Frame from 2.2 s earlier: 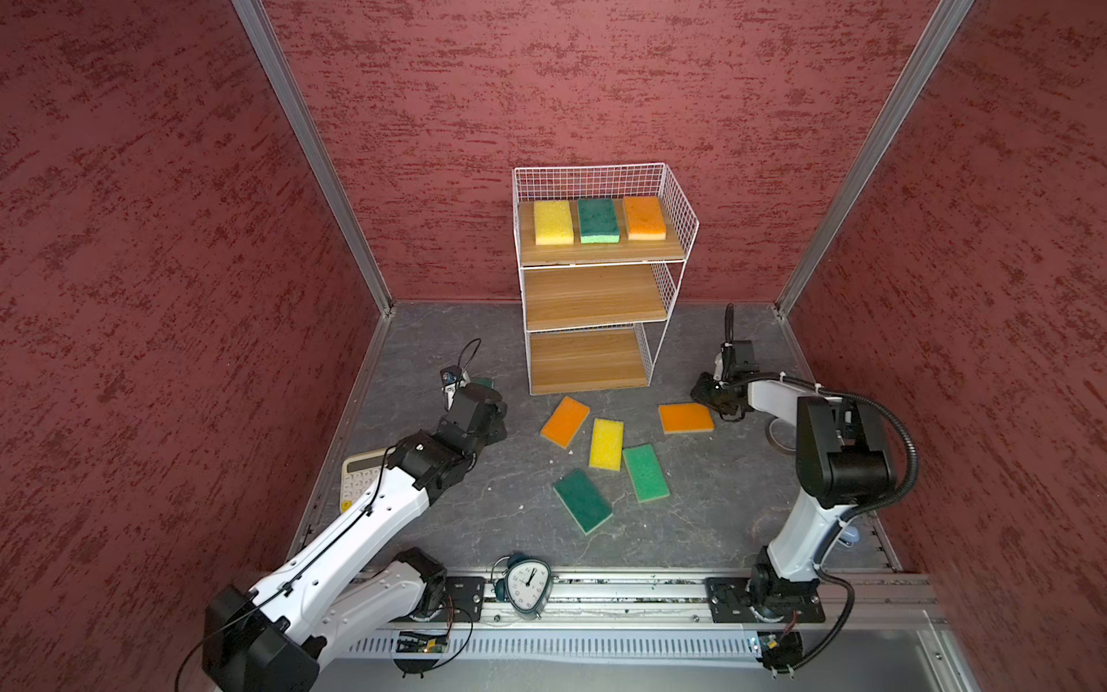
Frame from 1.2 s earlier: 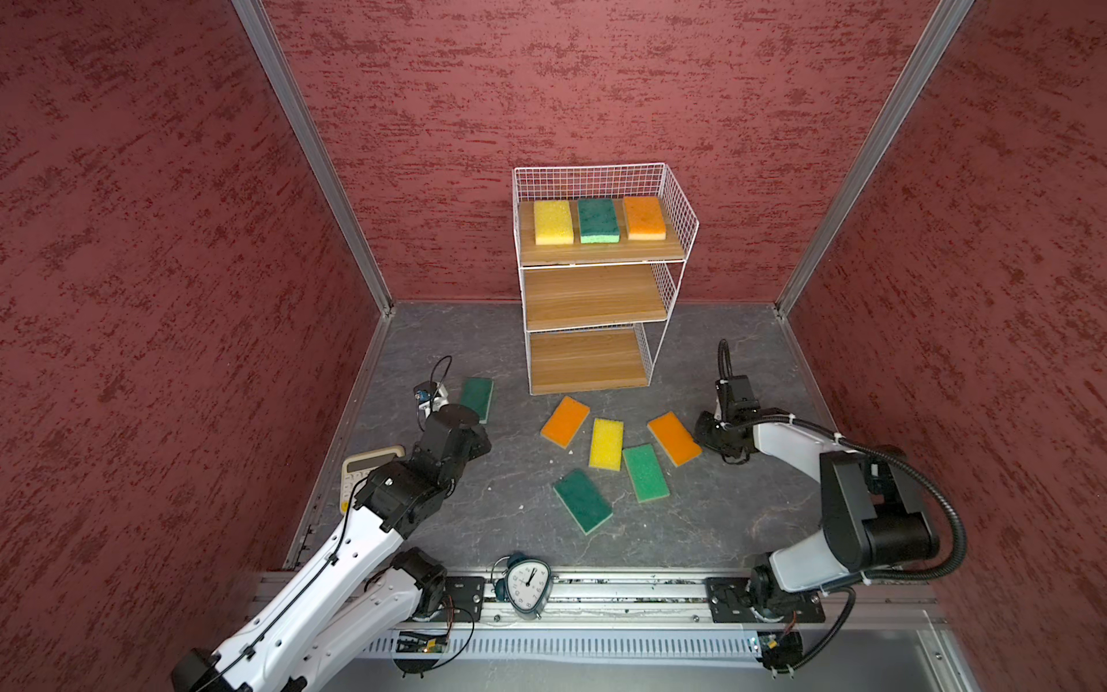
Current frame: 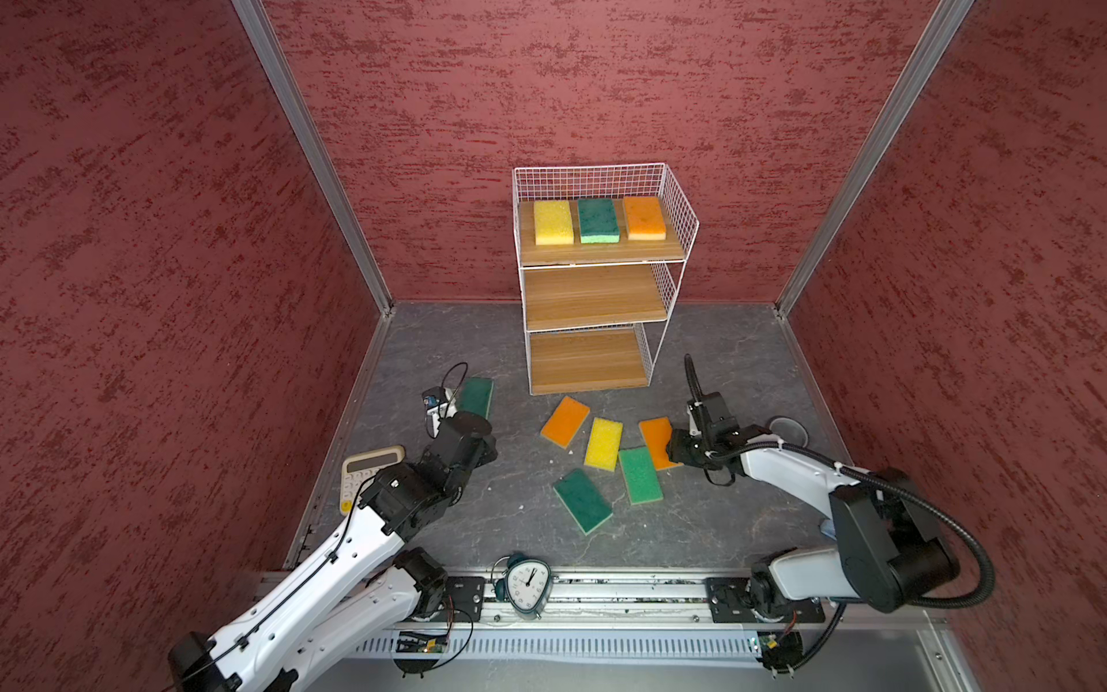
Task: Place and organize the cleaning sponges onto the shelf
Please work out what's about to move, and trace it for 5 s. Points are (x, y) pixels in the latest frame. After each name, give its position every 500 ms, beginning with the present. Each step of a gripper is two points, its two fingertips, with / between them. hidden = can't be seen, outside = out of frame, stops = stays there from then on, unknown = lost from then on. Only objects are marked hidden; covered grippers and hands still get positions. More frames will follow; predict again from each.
orange sponge: (661, 443) (657, 436) (667, 429) (669, 427) (669, 427) (669, 427) (669, 427) (668, 428) (666, 418) (663, 386) (655, 356)
robot's right gripper: (667, 449)/(688, 453) (668, 441)/(676, 443) (679, 432)/(693, 436) (667, 423)/(698, 430) (661, 435)/(697, 440) (655, 440)/(692, 443) (655, 439)/(690, 442) (658, 439)/(684, 441) (656, 435)/(680, 437) (653, 394)/(677, 397) (644, 359)/(668, 361)

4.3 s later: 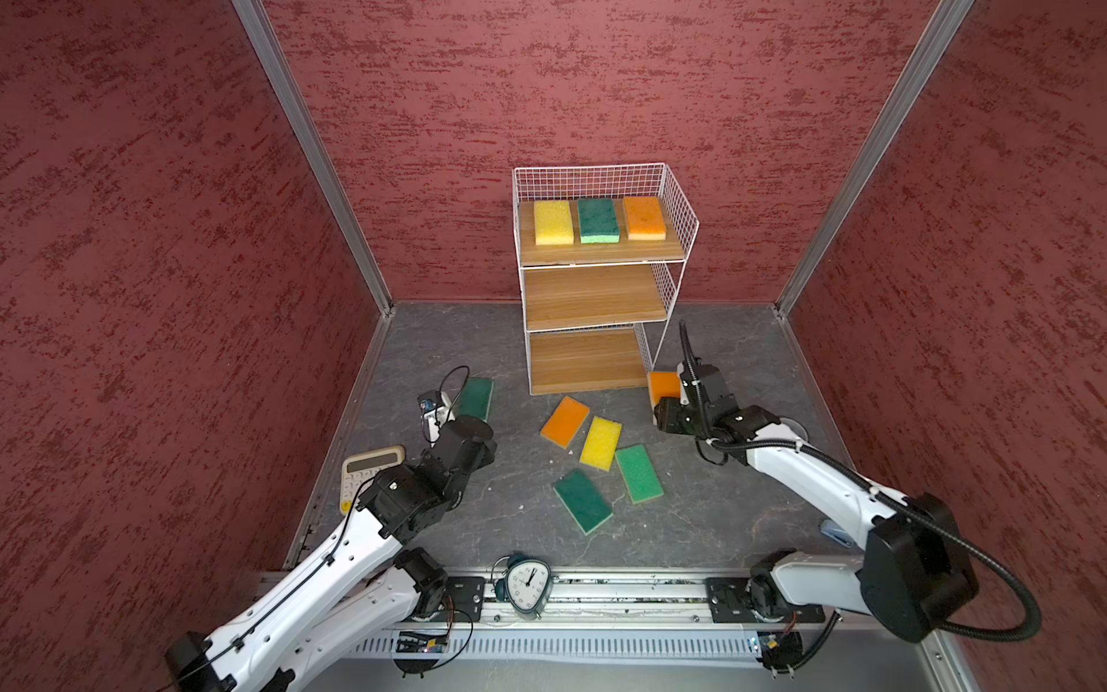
orange sponge: (666, 396) (658, 366) (650, 336) (643, 309) (641, 297) stops
robot's right gripper: (655, 410)/(679, 412) (648, 367)/(671, 369) (638, 346)/(662, 348) (630, 328)/(656, 330) (630, 320)/(657, 321) (630, 303)/(657, 304) (627, 301)/(654, 303) (629, 300)/(656, 301) (627, 303)/(656, 304) (630, 302)/(660, 304) (631, 303)/(667, 304)

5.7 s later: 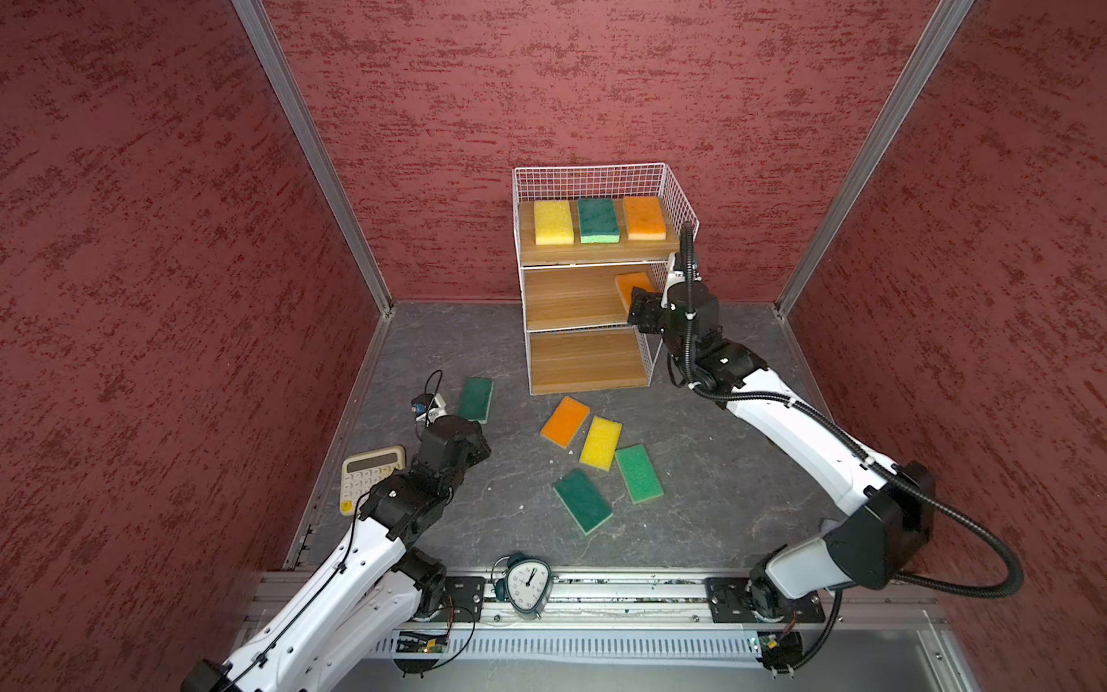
robot's right gripper: (638, 289)/(680, 293) (648, 315)/(662, 317) (645, 321)/(645, 321) (643, 322)/(644, 322) (644, 318)/(644, 319) (645, 313)/(646, 314) (640, 316)/(640, 316) stops

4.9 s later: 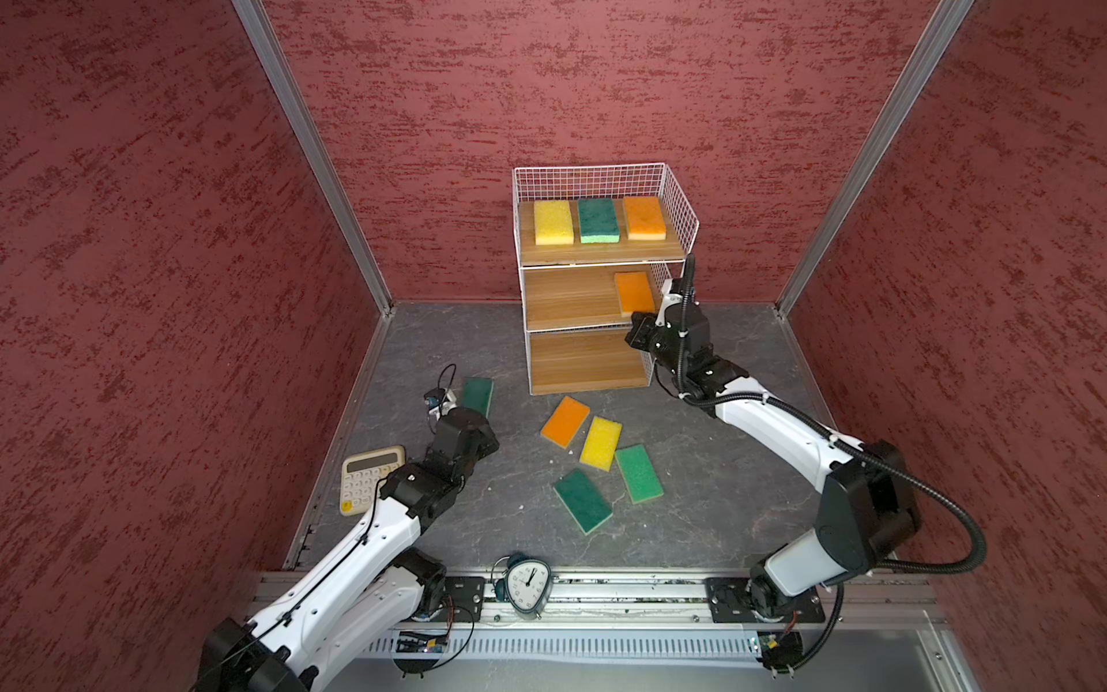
robot's left gripper: (474, 427)/(487, 421) (474, 429)/(487, 422) (475, 429)/(488, 422) (477, 430)/(489, 424) (473, 429)/(486, 422) (475, 431)/(492, 424) (488, 442)/(517, 438) (495, 454)/(530, 448) (516, 485)/(553, 474) (544, 505)/(581, 492) (567, 511)/(604, 498)
robot's right gripper: (637, 314)/(637, 314) (635, 310)/(635, 311) (636, 308)/(637, 308) (642, 311)/(642, 311) (667, 315)/(672, 316) (687, 342)/(703, 346) (699, 363)/(735, 374) (691, 371)/(731, 382) (687, 378)/(727, 389) (694, 387)/(735, 397) (699, 389)/(740, 400)

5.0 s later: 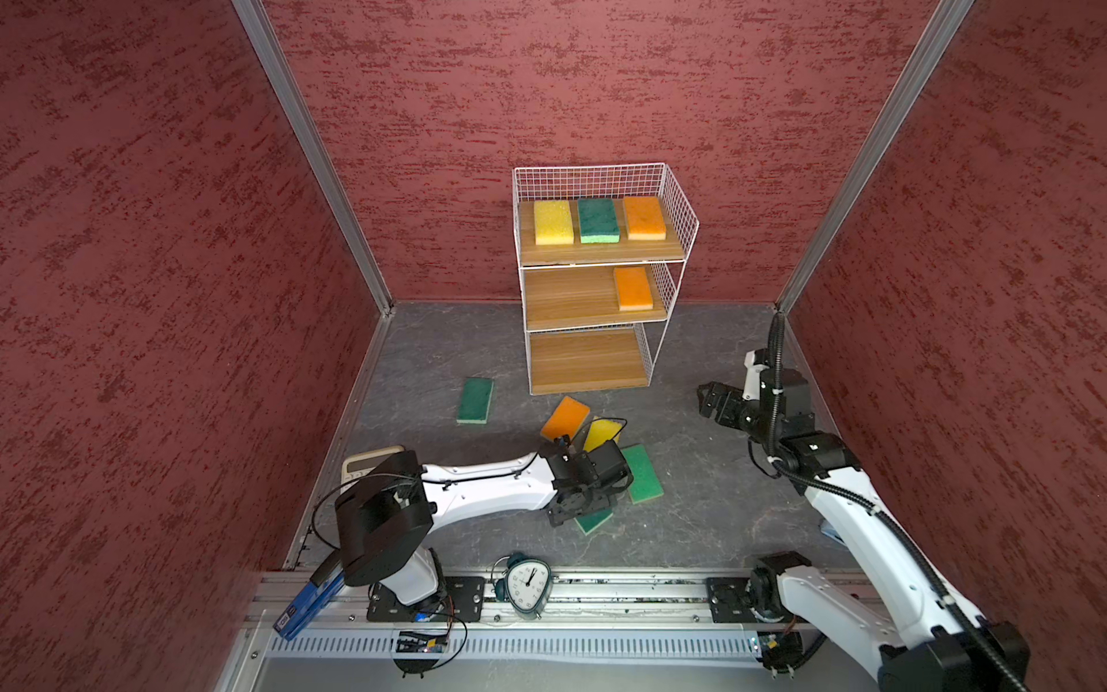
dark green sponge: (583, 500) (583, 500) (583, 500) (583, 500) (583, 500) (583, 500) (567, 490) (556, 484) stops
robot's left gripper: (567, 511)/(604, 498) (571, 511)/(609, 500) (571, 518)/(610, 505) (570, 521)/(610, 508) (571, 522)/(609, 508) (571, 518)/(606, 506) (562, 504)/(593, 500) (531, 488)/(567, 490) (535, 501)/(573, 497) stops

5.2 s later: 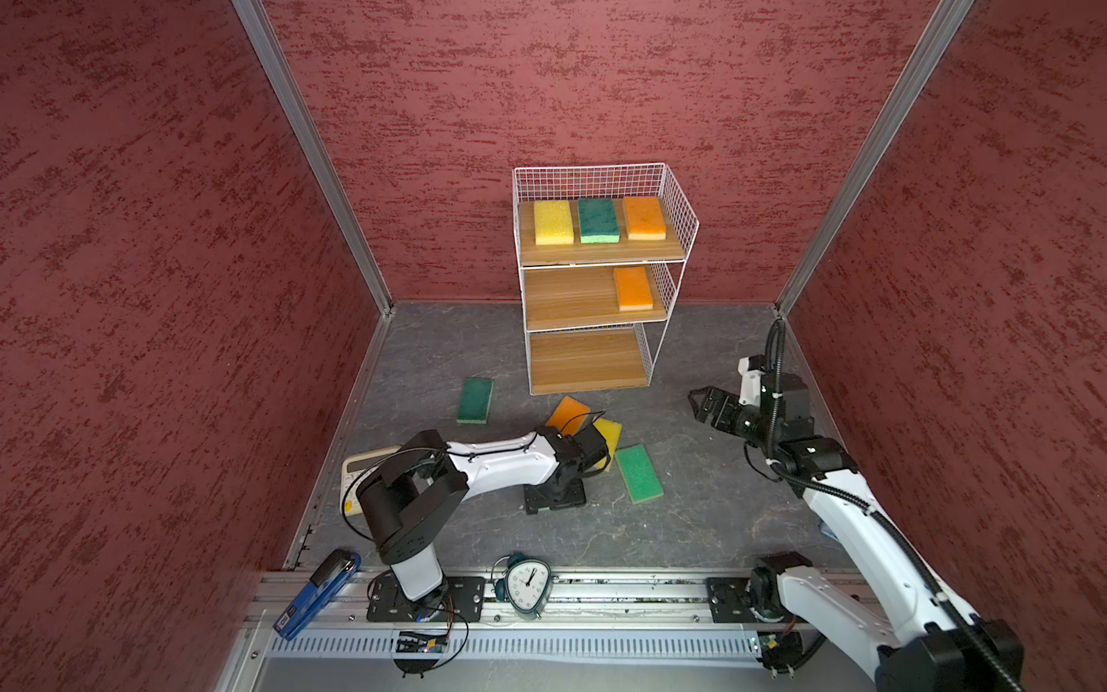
dark green sponge: (553, 483) (553, 481) (552, 479) (558, 448) (565, 413) (575, 360) (585, 320) (594, 297) (597, 287) stops
robot's left gripper: (539, 507)/(570, 503) (536, 500)/(570, 499) (539, 495)/(568, 494) (534, 491)/(559, 491) (552, 427)/(579, 427) (562, 370)/(589, 370) (578, 334)/(605, 335) (582, 317)/(609, 319) (582, 309)/(609, 312) stops
robot's right gripper: (690, 394)/(725, 406) (689, 394)/(724, 407) (689, 394)/(724, 407) (687, 395)/(721, 408) (685, 395)/(719, 407) (685, 391)/(718, 403) (683, 390)/(716, 402) (678, 388)/(711, 400) (677, 382)/(709, 394) stops

